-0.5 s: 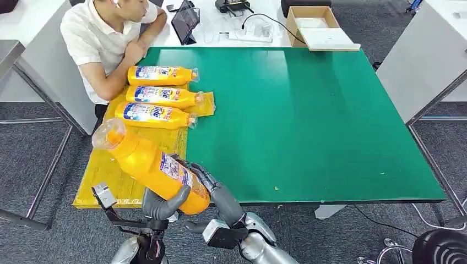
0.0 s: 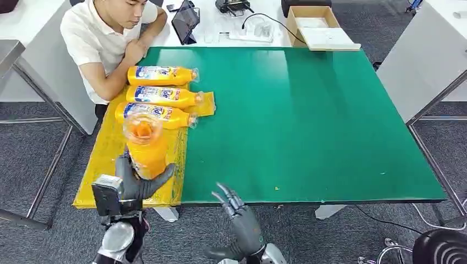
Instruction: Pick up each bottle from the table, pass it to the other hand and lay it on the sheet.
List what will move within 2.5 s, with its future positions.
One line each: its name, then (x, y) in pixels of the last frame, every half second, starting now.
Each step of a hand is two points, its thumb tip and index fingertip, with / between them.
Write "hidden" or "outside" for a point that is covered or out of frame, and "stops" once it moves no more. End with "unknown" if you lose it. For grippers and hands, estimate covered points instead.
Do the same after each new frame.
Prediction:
orange detergent bottle: (147, 149) (161, 184) (152, 165) (145, 150) (147, 151) (148, 152)
left robot hand: (173, 166)/(128, 148) (159, 206)/(156, 163) (155, 181)/(149, 148) (153, 161)/(145, 135) (162, 164)/(151, 130) (169, 166)/(156, 125)
right robot hand: (205, 252)/(212, 193) (271, 204)/(282, 155) (261, 205)/(268, 156) (252, 205)/(257, 157) stops

